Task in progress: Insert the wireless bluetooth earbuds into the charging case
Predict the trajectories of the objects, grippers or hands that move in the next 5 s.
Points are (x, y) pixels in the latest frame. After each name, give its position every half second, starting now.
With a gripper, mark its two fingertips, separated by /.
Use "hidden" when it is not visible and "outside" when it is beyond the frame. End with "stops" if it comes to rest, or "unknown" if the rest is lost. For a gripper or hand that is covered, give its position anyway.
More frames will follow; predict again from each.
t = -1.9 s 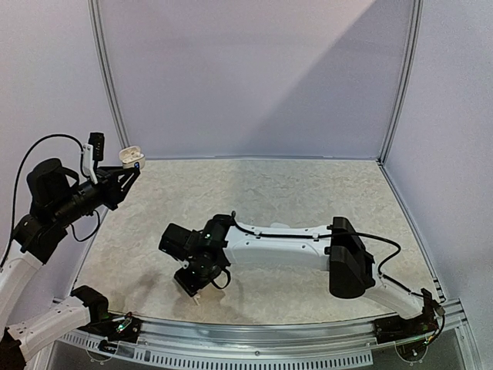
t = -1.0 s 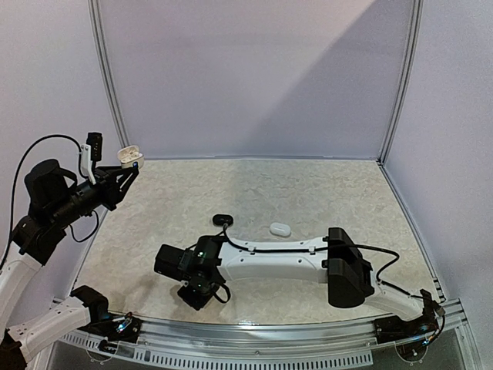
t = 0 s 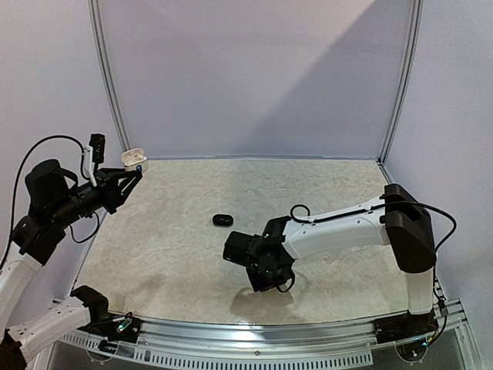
cream charging case: (134, 160) (136, 161) (136, 161) (146, 161) (159, 161) (162, 157) (158, 153) (154, 150) stops
cream earbud: hidden (268, 288) (269, 287) (237, 224) (195, 144) (156, 117) hidden hidden hidden hidden hidden
robot's left gripper: (137, 171)/(141, 174) (138, 172)/(142, 174) (138, 172)/(142, 174) (139, 173)/(143, 176) (155, 175)/(159, 180) (162, 163)/(166, 169) (160, 157)/(164, 163) stops
robot's right gripper: (266, 283)/(273, 281) (265, 282)/(278, 278) (265, 283)/(274, 281) (267, 281)/(272, 280) (213, 161)/(219, 160) (139, 131)/(146, 127) (141, 133)/(148, 129) (143, 133)/(149, 129) (143, 140)/(149, 136) stops

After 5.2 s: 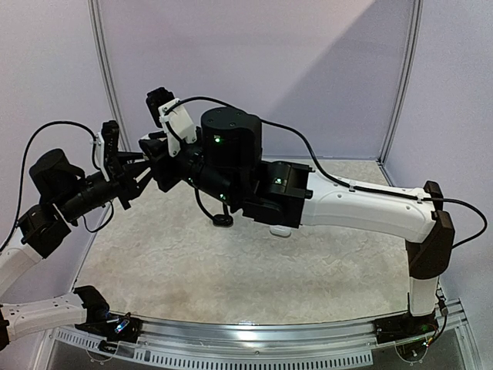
robot's left gripper: (157, 156)/(161, 161) (158, 158)/(162, 163) (159, 159)/(163, 163) (160, 161)/(164, 166) (160, 160)/(164, 166) (159, 159)/(164, 165) (160, 160)/(164, 165) (162, 164)/(166, 168) (164, 168)/(168, 172) stops
robot's right gripper: (141, 144)/(150, 138) (141, 146)/(150, 140) (142, 145)/(152, 139) (144, 147)/(153, 141) (147, 146)/(154, 142) (146, 146)/(153, 143) (146, 148)/(152, 146) (144, 151)/(154, 147) (144, 155)/(158, 148) (142, 158)/(161, 149) (142, 163)/(164, 153)

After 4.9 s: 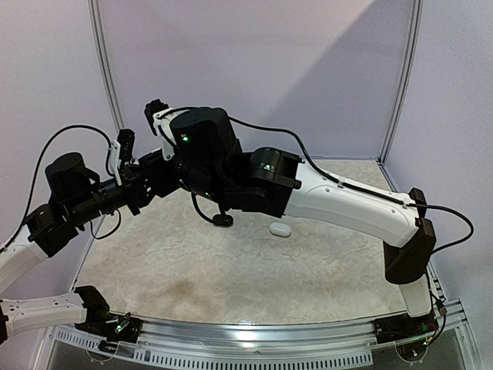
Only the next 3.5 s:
cream charging case: hidden hidden (160, 163) (168, 185) (171, 198) (174, 213) (179, 229) (178, 238)
robot's left gripper: (165, 170)/(169, 173) (165, 171)/(169, 174) (162, 172)/(166, 176) (164, 188)/(167, 197) (165, 192)/(167, 201) (182, 209)/(183, 217) (176, 222)/(179, 220) (166, 243)/(183, 234)
robot's right gripper: (142, 162)/(163, 152) (142, 165)/(166, 153) (140, 172)/(162, 157) (159, 136)/(183, 125) (161, 191)/(181, 180) (245, 168)/(272, 165) (308, 213)/(341, 215) (310, 214)/(342, 219)

